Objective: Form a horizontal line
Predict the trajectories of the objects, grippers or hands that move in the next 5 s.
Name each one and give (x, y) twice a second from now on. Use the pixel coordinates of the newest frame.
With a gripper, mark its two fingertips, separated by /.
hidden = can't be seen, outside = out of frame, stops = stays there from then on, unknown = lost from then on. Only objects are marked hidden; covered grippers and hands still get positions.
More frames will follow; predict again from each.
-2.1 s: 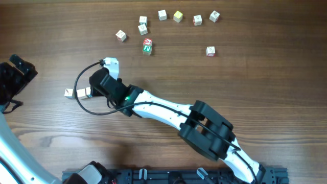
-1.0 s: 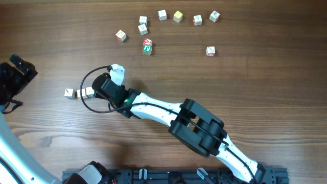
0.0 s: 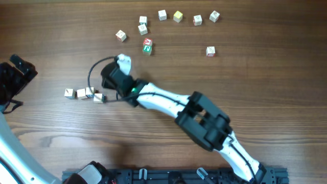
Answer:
robot's right gripper: (104, 74)/(112, 76) (95, 105)/(95, 105) (96, 108)/(96, 108) (98, 106)/(98, 106) (99, 104)/(99, 104) (98, 102)/(99, 102) (98, 100)/(99, 101) (96, 97)/(97, 98) (93, 99)/(93, 99) (109, 69)/(118, 70) (147, 9)/(171, 13)

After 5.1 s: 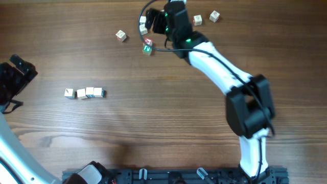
robot's right gripper: (146, 15)/(168, 19) (140, 36)/(160, 39) (145, 41)/(158, 41) (151, 43)/(160, 42) (152, 43)/(163, 44) (150, 41)/(163, 43) (155, 45)/(161, 46) (144, 34)/(150, 35) (106, 76)/(113, 76) (111, 83)/(118, 82) (114, 89)/(120, 88)

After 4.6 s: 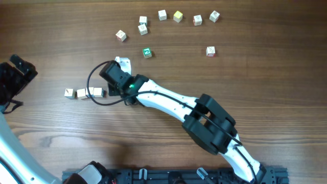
robot's right gripper: (114, 84)/(120, 83) (113, 90)/(119, 89) (108, 92)/(118, 90) (100, 88)/(123, 84) (127, 79)/(137, 78) (127, 88)/(133, 87) (127, 91)/(127, 91) (121, 96)/(121, 96) (117, 95)/(118, 95) (115, 94)/(115, 94) (113, 94)/(113, 94)

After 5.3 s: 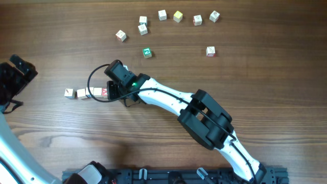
robot's left gripper: (12, 91)/(34, 67) (12, 91)/(34, 67) (12, 91)/(34, 67) (12, 91)/(34, 67) (12, 91)/(34, 67) (12, 91)/(34, 67) (9, 88)/(31, 64) (8, 74)/(25, 54) (37, 80)/(37, 79) (54, 95)/(54, 95) (62, 96)/(62, 96)
robot's right gripper: (112, 93)/(112, 93) (110, 92)/(110, 92) (118, 91)/(119, 91) (127, 89)/(127, 89) (127, 92)/(127, 92) (127, 93)/(128, 94) (128, 96)/(131, 96) (139, 100)/(139, 100) (155, 97)/(158, 98) (154, 95)/(157, 96) (154, 95)/(157, 96)

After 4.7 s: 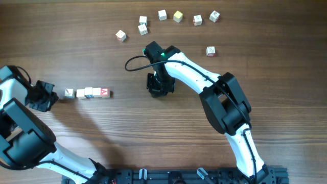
robot's left gripper: (59, 98)/(59, 98) (66, 93)/(66, 93) (69, 94)/(69, 94) (69, 95)/(69, 94) (65, 84)/(65, 84) (77, 58)/(77, 58) (89, 63)/(89, 63) (92, 76)/(92, 76) (92, 82)/(92, 82) (92, 85)/(92, 85) (92, 86)/(92, 86)

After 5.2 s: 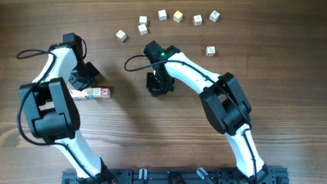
robot's left gripper: (92, 87)/(92, 87) (92, 85)/(92, 85) (92, 87)/(92, 87) (91, 83)/(91, 83) (82, 87)/(82, 87) (81, 88)/(81, 88) (80, 87)/(81, 87) (80, 86)/(80, 86) (80, 86)/(80, 86) (80, 88)/(80, 88) (80, 89)/(80, 89)

